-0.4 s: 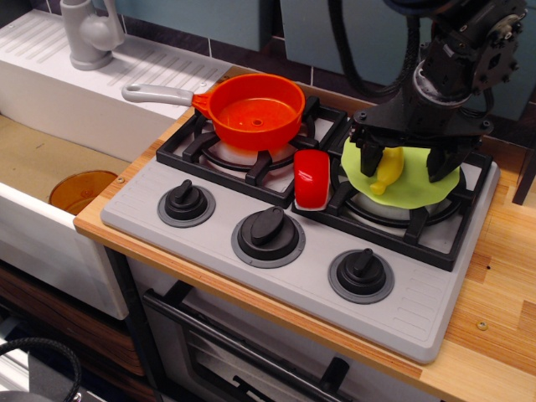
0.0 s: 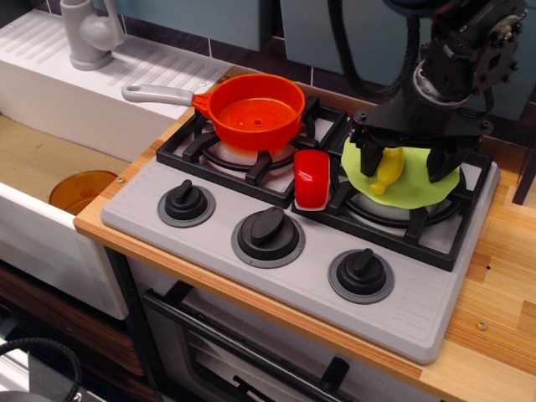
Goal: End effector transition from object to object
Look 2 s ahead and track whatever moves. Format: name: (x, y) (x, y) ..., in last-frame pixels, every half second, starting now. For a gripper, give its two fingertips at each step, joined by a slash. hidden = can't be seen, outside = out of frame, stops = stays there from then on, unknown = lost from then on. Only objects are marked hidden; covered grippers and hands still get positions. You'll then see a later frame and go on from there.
red and white toy sushi: (312, 179) (312, 179) (312, 179) (310, 179) (291, 178)
black robot gripper: (368, 175)/(434, 181) (366, 134)/(437, 148) (327, 114)/(401, 132) (271, 172)/(344, 184) (260, 186)/(326, 194)

